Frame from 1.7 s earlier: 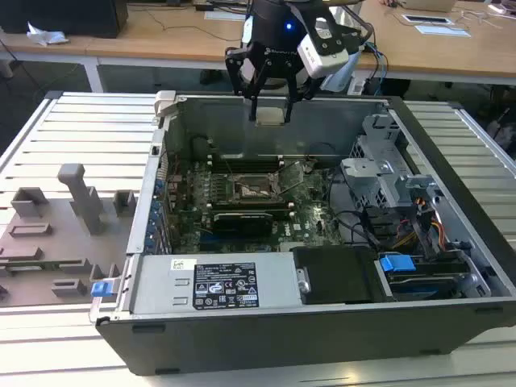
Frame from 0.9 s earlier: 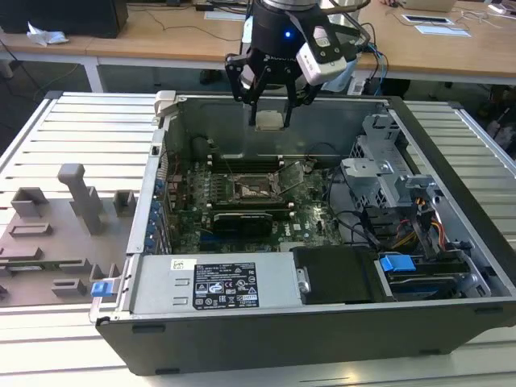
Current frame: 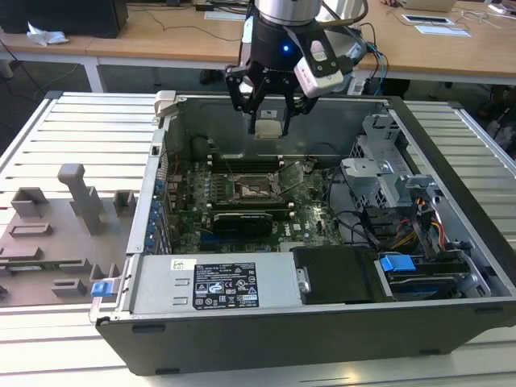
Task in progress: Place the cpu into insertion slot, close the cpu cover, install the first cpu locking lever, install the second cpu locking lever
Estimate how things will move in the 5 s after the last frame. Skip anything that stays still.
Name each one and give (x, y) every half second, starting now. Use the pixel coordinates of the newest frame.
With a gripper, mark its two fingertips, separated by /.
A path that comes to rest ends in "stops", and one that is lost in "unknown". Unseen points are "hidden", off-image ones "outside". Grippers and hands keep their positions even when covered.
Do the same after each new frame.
silver CPU chip: (268, 129) (268, 132) (268, 134) (267, 138) (267, 141) (267, 144) (266, 149) (266, 153) (266, 156) (266, 158) (265, 160)
gripper: (282, 132)/(254, 131) (282, 135)/(254, 134) (281, 139)/(254, 138) (281, 142)/(254, 141) (280, 145)/(253, 144) (280, 148)/(253, 147) (279, 151)/(253, 150) (279, 156)/(253, 155) (278, 161)/(252, 160) stops

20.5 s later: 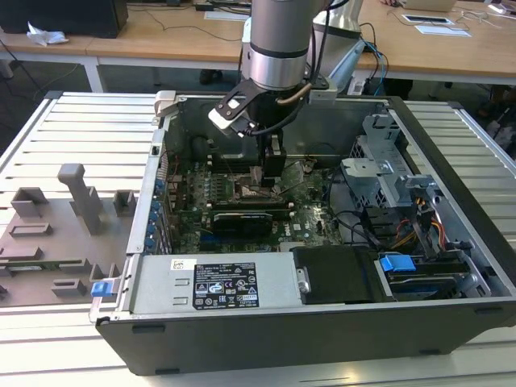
silver CPU chip: (264, 174) (263, 177) (263, 178) (261, 177) (259, 178) (256, 180) (255, 181) stops
gripper: (267, 187)/(264, 170) (267, 189)/(263, 172) (266, 190)/(263, 173) (264, 188)/(261, 172) (261, 189)/(258, 173) (259, 191)/(256, 175) (257, 193)/(255, 177) (256, 195)/(254, 179) stops

